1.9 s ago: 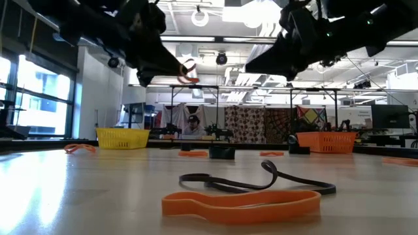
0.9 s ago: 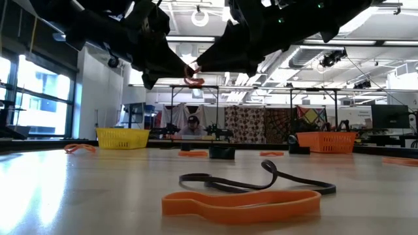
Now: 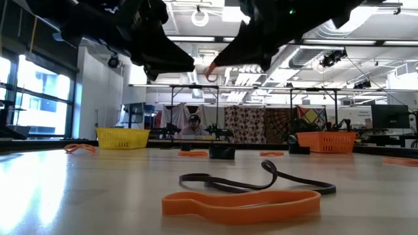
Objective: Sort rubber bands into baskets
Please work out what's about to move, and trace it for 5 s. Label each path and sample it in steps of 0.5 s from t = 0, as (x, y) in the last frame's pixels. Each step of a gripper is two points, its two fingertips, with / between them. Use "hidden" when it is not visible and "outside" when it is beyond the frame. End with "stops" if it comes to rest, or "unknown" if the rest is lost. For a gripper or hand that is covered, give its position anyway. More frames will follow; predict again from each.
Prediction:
orange rubber band: (211, 72) (295, 43) hidden hidden hidden hidden hidden hidden hidden hidden hidden
robot's left gripper: (195, 68)/(194, 63) (196, 49)/(196, 44) (194, 52)/(193, 48) (193, 54)/(193, 50) (194, 54)/(193, 50) (193, 54)/(193, 50) (193, 55)/(192, 52) (190, 63)/(189, 60) (189, 67)/(188, 64) (189, 68)/(188, 65) (188, 71)/(187, 68)
robot's right gripper: (217, 62)/(217, 62) (297, 34)/(297, 34) outside outside outside outside outside outside/(411, 22) (302, 89)/(294, 100) (276, 139)/(264, 145) (276, 168)/(261, 172)

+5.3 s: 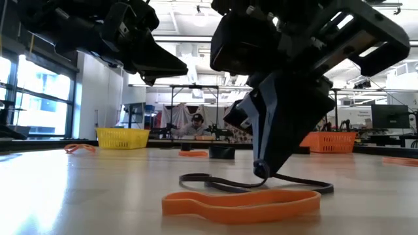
thin black rubber band: (256, 180) (234, 141) (212, 102) (197, 91) (194, 90) (195, 93) (188, 97) (167, 99) (142, 104) (131, 117) (129, 131)
robot's left gripper: (188, 71)/(187, 68) (189, 66)/(188, 63) (187, 68)/(185, 58) (189, 65)/(188, 52) (194, 54)/(193, 39) (191, 58)/(191, 54) (192, 63)/(192, 63) (167, 60)/(167, 60) (147, 76)/(147, 76) (136, 95)/(136, 95) (134, 124)/(134, 124)
robot's right gripper: (267, 168)/(266, 168) (241, 89)/(241, 89) (211, 67)/(211, 67) (197, 54)/(197, 54) (194, 49)/(194, 49) (193, 49)/(193, 49) (197, 53)/(200, 55) (214, 69)/(216, 69) (215, 71)/(215, 71) stops

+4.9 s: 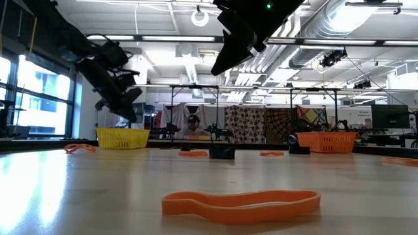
robot's left gripper: (135, 120)/(135, 120) (131, 136)/(132, 136) (133, 123)/(136, 122) (146, 92)/(146, 91) (140, 66)/(140, 66) (111, 63)/(111, 62) (43, 64)/(42, 63) outside outside outside outside
robot's right gripper: (215, 73)/(215, 73) (215, 73)/(215, 73) (216, 74)/(216, 74) (213, 99)/(213, 99) (209, 102)/(209, 102) (210, 100)/(210, 100) (210, 101)/(210, 101) (210, 101)/(210, 101) (211, 103)/(211, 103) stops

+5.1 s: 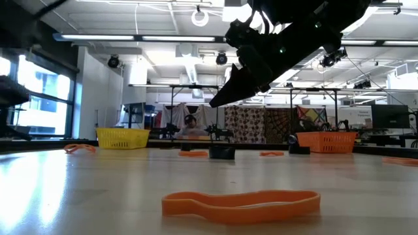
wide black rubber band: hidden (76, 127) (134, 111) (185, 86) (201, 60) (204, 57) (203, 54) (204, 52) (204, 54) (215, 59) (237, 70)
robot's left gripper: outside (45, 134)/(45, 134) (158, 111)/(158, 111) (184, 87)/(184, 87) (199, 59)/(199, 59) (200, 59)/(200, 59) (200, 56)/(200, 56) (201, 55)/(201, 55) (200, 59)/(200, 57) (199, 65)/(201, 56) (192, 81)/(195, 74)
robot's right gripper: (212, 104)/(212, 104) (214, 107)/(214, 107) (217, 107)/(217, 107) (221, 99)/(222, 93) (219, 72)/(218, 59) (212, 53)/(210, 39) (207, 55)/(205, 39) (204, 54)/(202, 43) (205, 49)/(205, 48) (211, 51)/(211, 51) (235, 59)/(235, 59)

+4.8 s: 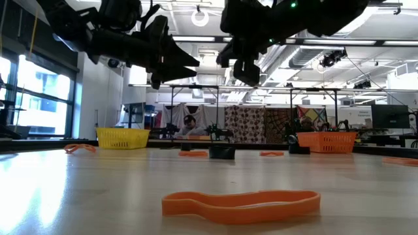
wide black rubber band: (223, 62) (259, 82) (287, 100) (318, 111) hidden hidden hidden hidden hidden hidden hidden
robot's left gripper: (197, 73)/(199, 65) (184, 87)/(187, 79) (181, 90)/(184, 83) (181, 90)/(184, 84) (181, 90)/(184, 83) (181, 90)/(184, 83) (181, 89)/(184, 83) (181, 89)/(184, 83) (181, 90)/(184, 84) (180, 98)/(181, 93) (133, 128)/(133, 127)
robot's right gripper: (223, 56)/(223, 56) (253, 76)/(253, 76) (283, 93)/(283, 93) (313, 104)/(313, 104) (327, 129)/(327, 129) (329, 138)/(330, 138) (321, 128)/(328, 126) (301, 105)/(307, 106) (289, 100)/(289, 100) (279, 65)/(279, 67) (279, 64)/(278, 66)

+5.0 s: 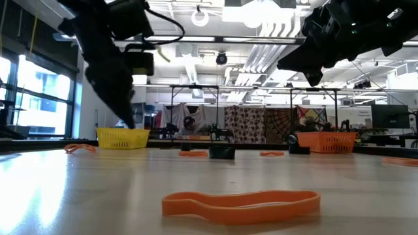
orange rubber band: (80, 149) (80, 149) (81, 149) (114, 137) (159, 97) (179, 73) (184, 60) (185, 55) (190, 56) (222, 58) (286, 56)
robot's left gripper: (133, 128)/(133, 127) (94, 132)/(94, 135) (82, 145)/(83, 149) (109, 142)/(109, 142) (180, 79)/(180, 79) (194, 53)/(194, 53) (196, 41)/(196, 41) (198, 33)/(198, 33) (198, 36)/(198, 33) (197, 52)/(196, 47) (194, 49)/(191, 44)
robot's right gripper: (279, 64)/(278, 66) (279, 65)/(278, 66) (279, 65)/(278, 67) (279, 67)/(279, 69) (275, 72)/(275, 73) (246, 68)/(246, 72) (197, 51)/(200, 58) (186, 52)/(189, 57) (192, 62)/(192, 62) (210, 58)/(210, 58) (265, 44)/(265, 44)

